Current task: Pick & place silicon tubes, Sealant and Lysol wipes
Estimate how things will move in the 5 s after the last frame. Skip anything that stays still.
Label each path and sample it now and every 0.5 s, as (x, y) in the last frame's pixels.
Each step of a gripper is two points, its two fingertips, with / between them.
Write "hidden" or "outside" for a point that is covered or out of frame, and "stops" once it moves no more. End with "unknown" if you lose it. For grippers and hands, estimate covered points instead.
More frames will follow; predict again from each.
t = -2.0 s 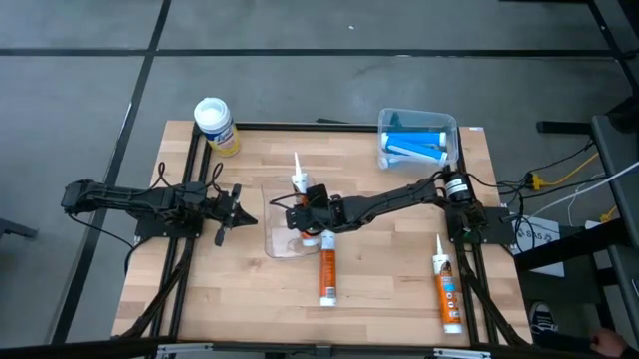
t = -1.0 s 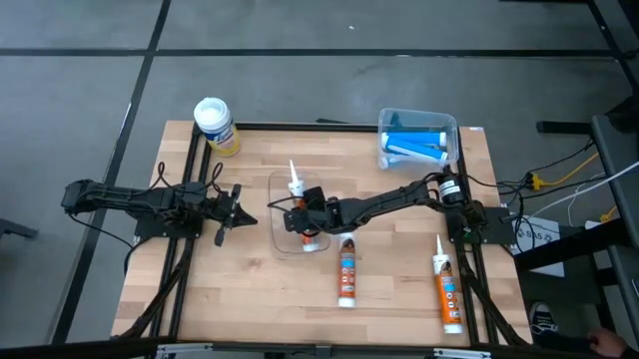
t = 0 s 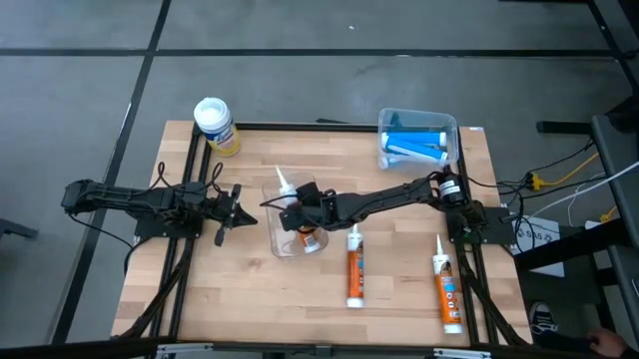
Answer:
orange sealant tube: (297, 212) (296, 216) (296, 216) (296, 216) (296, 216) (296, 216) (295, 217) (293, 217) (293, 220) (289, 220) (281, 218)
orange sealant tube: (355, 265) (350, 265) (342, 265) (334, 265) (331, 264) (331, 264) (329, 265) (329, 264) (330, 263) (327, 259) (321, 253)
clear plastic container: (294, 216) (294, 216) (294, 216) (294, 216) (294, 216) (294, 216) (293, 216) (292, 216) (293, 218) (289, 219) (281, 217)
robot's right gripper: (289, 206)/(305, 199) (283, 202)/(302, 193) (304, 234)/(324, 223) (316, 256)/(337, 248) (322, 273)/(343, 267) (323, 275)/(343, 271) (319, 276)/(339, 272) (321, 272)/(340, 266) (325, 271)/(343, 262) (317, 263)/(335, 254) (312, 260)/(330, 250)

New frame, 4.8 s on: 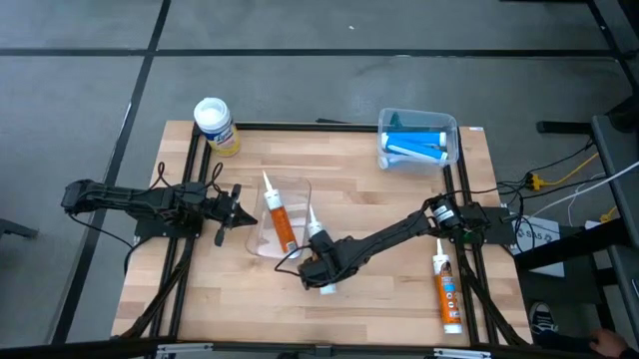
orange sealant tube: (321, 253) (321, 253) (326, 252) (338, 247) (343, 243) (348, 240) (351, 237) (353, 235) (351, 231) (338, 214) (326, 200)
robot's right gripper: (313, 260)/(331, 250) (314, 261)/(332, 251) (320, 263)/(338, 253) (335, 258)/(352, 247) (344, 260)/(359, 246) (349, 260)/(363, 246) (355, 252)/(369, 239) (358, 248)/(367, 240) (357, 246)/(366, 237) (337, 233)/(347, 228) (328, 213)/(339, 207)

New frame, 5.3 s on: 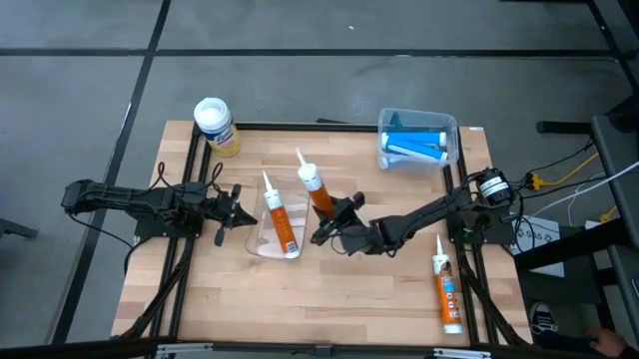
orange sealant tube: (318, 193) (298, 198) (293, 229) (293, 237) (297, 204) (310, 175) (305, 174) (283, 179) (279, 183) (280, 189) (280, 196)
robot's right gripper: (314, 205)/(325, 196) (294, 212)/(300, 199) (290, 243)/(289, 226) (293, 252)/(289, 235) (290, 216)/(294, 201) (303, 187)/(314, 178) (298, 189)/(307, 181) (277, 196)/(286, 189) (277, 199)/(287, 191) stops

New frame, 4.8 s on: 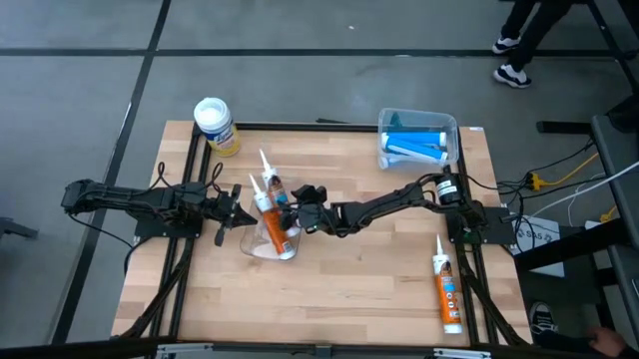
orange sealant tube: (272, 220) (272, 220) (272, 220) (269, 223) (269, 223) (269, 223) (269, 223) (269, 223) (269, 223) (279, 223) (296, 221)
orange sealant tube: (280, 196) (280, 196) (279, 196) (277, 199) (277, 199) (277, 199) (277, 199) (277, 199) (277, 199) (286, 198) (301, 197)
clear plastic container: (277, 218) (277, 218) (277, 218) (272, 220) (272, 220) (272, 220) (272, 220) (272, 220) (272, 220) (282, 220) (300, 218)
robot's right gripper: (278, 201)/(291, 192) (279, 201)/(291, 192) (275, 205)/(286, 196) (281, 214)/(291, 203) (304, 235)/(314, 223) (343, 254)/(354, 243) (355, 258)/(367, 247) (307, 226)/(317, 218) (300, 201)/(309, 196) (300, 197)/(309, 192) (305, 195)/(310, 191)

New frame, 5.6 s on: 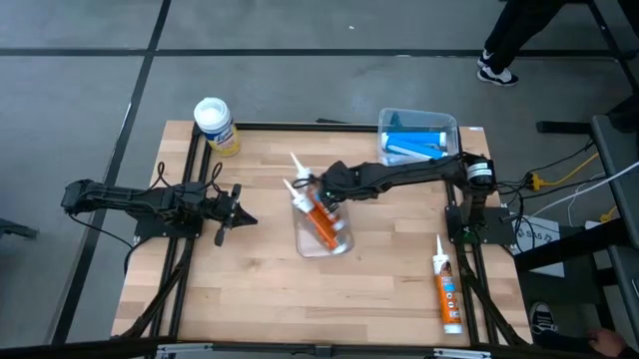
orange sealant tube: (316, 219) (326, 219) (336, 219) (343, 218) stops
orange sealant tube: (318, 194) (326, 194) (334, 193) (340, 192) stops
orange sealant tube: (446, 288) (446, 288) (446, 288) (446, 288) (446, 288) (446, 288) (446, 288) (446, 288) (445, 289) (441, 292) (432, 293)
clear plastic container: (321, 216) (331, 215) (342, 214) (350, 213) stops
robot's right gripper: (339, 187)/(343, 185) (358, 180)/(362, 177) (356, 192)/(362, 186) (361, 242)/(374, 231) (400, 279)/(415, 270) (428, 289)/(446, 282) (444, 292)/(461, 286) (438, 297)/(454, 292) (440, 297)/(456, 291) (431, 293)/(446, 288) (421, 290)/(434, 286)

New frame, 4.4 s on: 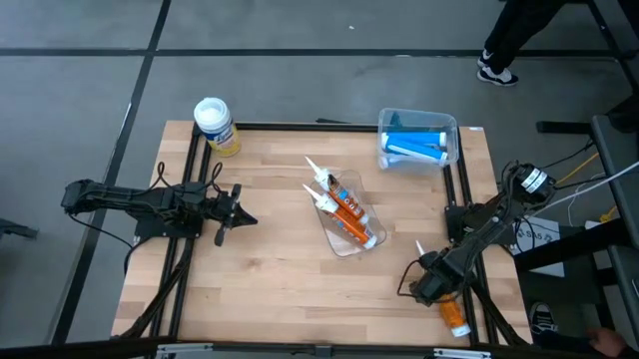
orange sealant tube: (442, 292) (434, 293) (426, 293) (418, 295) (406, 299) (390, 298) (376, 288) (365, 274) (360, 259) (363, 236) (364, 208)
robot's right gripper: (432, 294)/(447, 289) (425, 291)/(439, 286) (413, 293)/(424, 287) (407, 293)/(416, 286) (401, 308)/(407, 298) (386, 309)/(387, 296) (365, 299)/(365, 285) (350, 284)/(351, 269) (348, 271)/(348, 253) (346, 248)/(351, 232) (353, 211)/(364, 199)

